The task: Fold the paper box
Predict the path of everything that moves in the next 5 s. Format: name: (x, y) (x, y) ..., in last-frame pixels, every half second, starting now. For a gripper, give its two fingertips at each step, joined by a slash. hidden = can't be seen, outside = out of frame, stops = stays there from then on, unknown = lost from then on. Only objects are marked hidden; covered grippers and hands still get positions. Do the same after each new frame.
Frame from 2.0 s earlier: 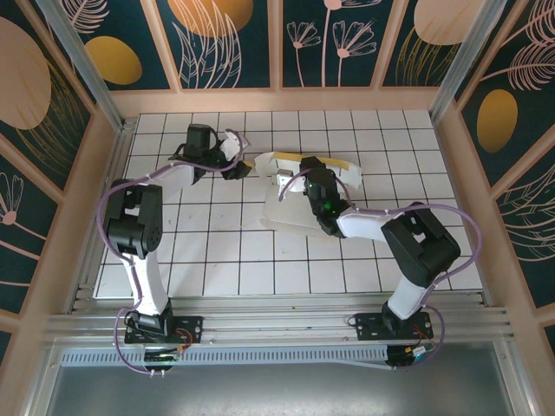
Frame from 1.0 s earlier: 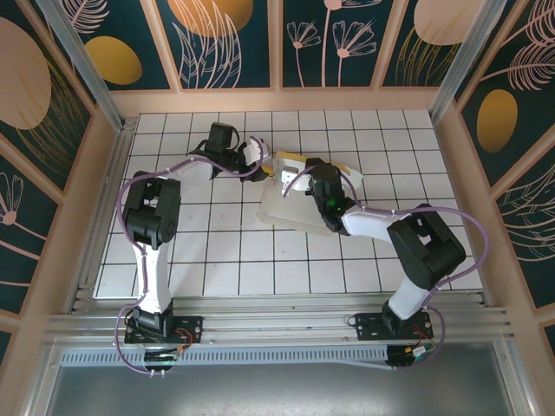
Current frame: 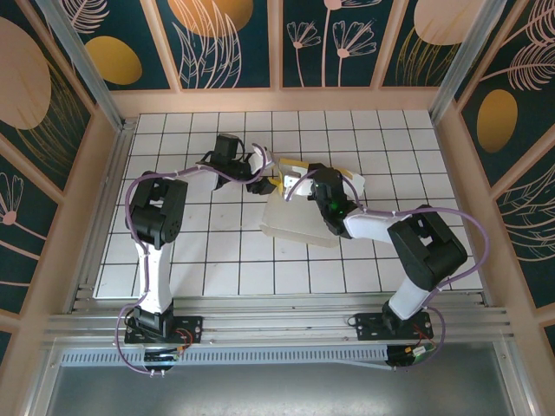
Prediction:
robot's left gripper: (274, 167)/(279, 184) (276, 169)/(279, 184) (277, 167)/(282, 180) (275, 174)/(281, 187) (278, 167)/(283, 179) (283, 171)/(288, 184) (286, 171)/(291, 179) (285, 170)/(289, 176) (284, 169)/(288, 174) (286, 166)/(289, 171) (286, 165)/(290, 171)
robot's right gripper: (312, 166)/(312, 166) (313, 168)/(313, 168) (314, 168)/(314, 168) (315, 176)/(315, 172) (316, 180)/(316, 172) (315, 179)/(315, 173) (314, 180)/(315, 173) (305, 195)/(309, 177) (317, 140)/(334, 127) (306, 167)/(316, 166) (305, 168)/(315, 168)

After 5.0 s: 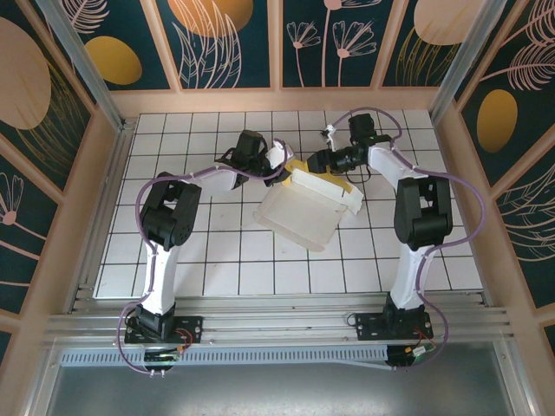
yellow and white paper box: (306, 204) (307, 202) (304, 200) (299, 198) (296, 196) (292, 194) stops
robot's left gripper: (286, 165)/(290, 171) (285, 163)/(289, 171) (285, 163)/(285, 163) (284, 159)/(285, 160) (283, 156)/(286, 160) (284, 153)/(287, 157) (284, 153)/(287, 156) (279, 161)/(284, 167) (271, 159)/(283, 170) (265, 105)/(279, 106) (277, 133)/(291, 132)
robot's right gripper: (305, 168)/(315, 168) (308, 165)/(317, 166) (307, 163)/(317, 165) (303, 163)/(312, 165) (303, 164)/(312, 168) (303, 164)/(312, 168) (304, 165)/(313, 168) (304, 166)/(313, 169) (305, 163)/(315, 166) (307, 154)/(322, 156) (334, 167)/(349, 177)

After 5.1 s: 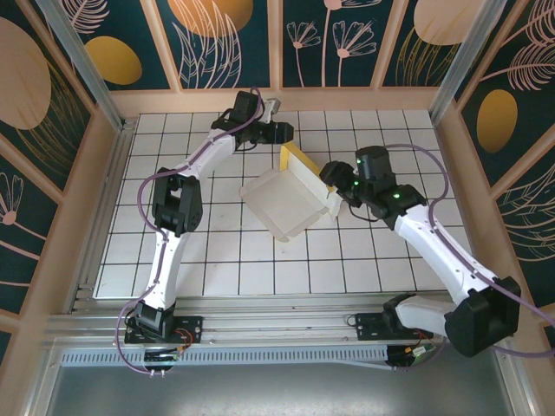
yellow and white paper box: (290, 192) (290, 195) (296, 202) (298, 202) (300, 202) stops
robot's left gripper: (279, 135)/(292, 135) (282, 144)/(292, 143) (274, 158)/(284, 156) (270, 162)/(280, 159) stops
robot's right gripper: (325, 173)/(339, 186) (322, 177)/(332, 191) (323, 173)/(331, 182) (328, 169)/(339, 177) (342, 174)/(354, 184) (338, 205)/(347, 213) (334, 194)/(341, 200) (332, 192)/(341, 200) (333, 193)/(339, 199) (329, 197)/(334, 200) (330, 196)/(334, 197)

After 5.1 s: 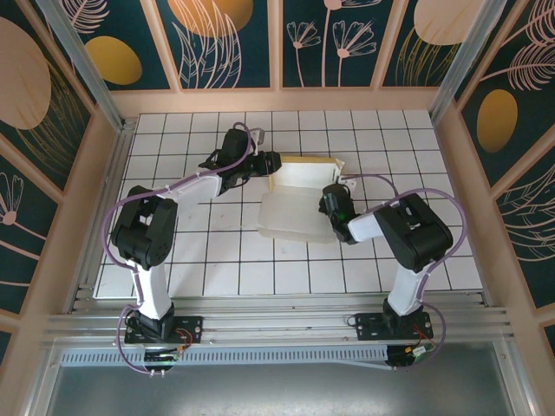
yellow and white paper box: (301, 198) (306, 198) (310, 199) (314, 199) (313, 197) (306, 188) (303, 184) (299, 184) (298, 185) (300, 188) (304, 191)
robot's left gripper: (270, 162)/(280, 161) (277, 166)/(287, 165) (277, 167)/(287, 166) (271, 163)/(289, 162) (273, 159)/(291, 155) (272, 178)/(286, 173) (268, 135)/(285, 131) (263, 141)/(278, 137) (270, 143)/(279, 140) (271, 148)/(278, 144) (275, 156)/(282, 152)
robot's right gripper: (330, 195)/(334, 196) (315, 194)/(322, 194) (353, 171)/(370, 175) (355, 177)/(371, 176) (354, 175)/(361, 173) (353, 178)/(356, 177) (352, 176)/(354, 176) (343, 169)/(344, 169) (343, 171)/(343, 171) (336, 168)/(336, 168) (329, 168)/(332, 168)

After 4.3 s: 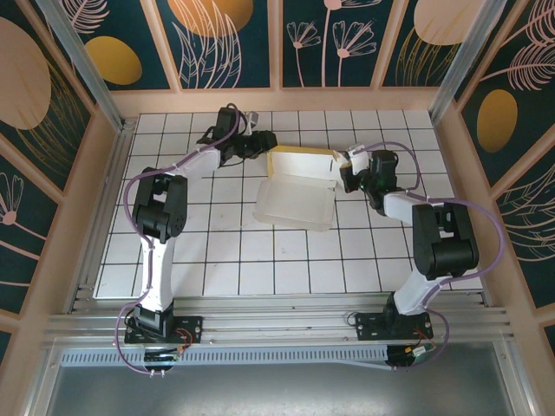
yellow and white paper box: (299, 186) (302, 190) (306, 193) (308, 197) (310, 198) (310, 198) (310, 200) (305, 201) (304, 200) (313, 202) (316, 202)
robot's left gripper: (270, 148)/(278, 143) (273, 153)/(280, 148) (275, 160)/(282, 155) (276, 161)/(284, 157) (278, 162)/(286, 158) (278, 162)/(286, 158) (277, 163)/(286, 159) (278, 163)/(287, 159) (298, 158)/(308, 159) (300, 162)/(309, 163) (300, 166)/(309, 167)
robot's right gripper: (342, 168)/(342, 168) (334, 167)/(335, 167) (323, 172)/(329, 172) (320, 178)/(335, 176) (346, 171)/(362, 171) (376, 156)/(391, 154) (345, 181)/(355, 171) (335, 185)/(342, 173) (324, 183)/(330, 171) (318, 177)/(324, 166) (315, 172)/(320, 164)

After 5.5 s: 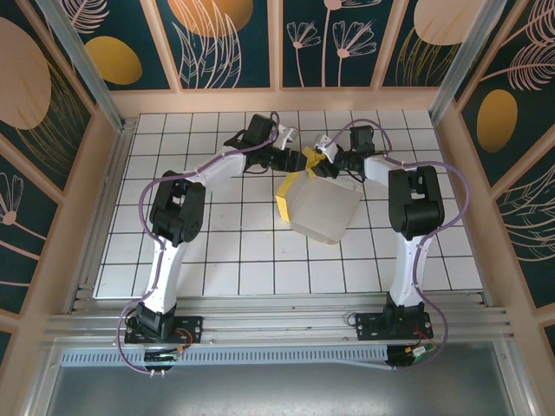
yellow and white paper box: (317, 199) (318, 196) (315, 192) (312, 192) (309, 192) (301, 194) (299, 196) (322, 192) (335, 188) (330, 196) (329, 198)
robot's left gripper: (299, 165)/(308, 166) (297, 164)/(306, 165) (293, 161)/(303, 162) (291, 159)/(302, 159) (289, 159)/(300, 159) (290, 160)/(303, 160) (282, 152)/(300, 152) (231, 135)/(256, 137) (223, 150)/(247, 149) (226, 151)/(250, 150) (233, 159)/(255, 159)
robot's right gripper: (309, 166)/(312, 159) (308, 160)/(308, 159) (305, 155)/(305, 155) (301, 154)/(302, 154) (298, 153)/(300, 153) (295, 159)/(300, 156) (300, 160)/(301, 160) (323, 145)/(323, 144) (298, 194)/(298, 193) (296, 199)/(290, 190) (292, 191)/(288, 180)

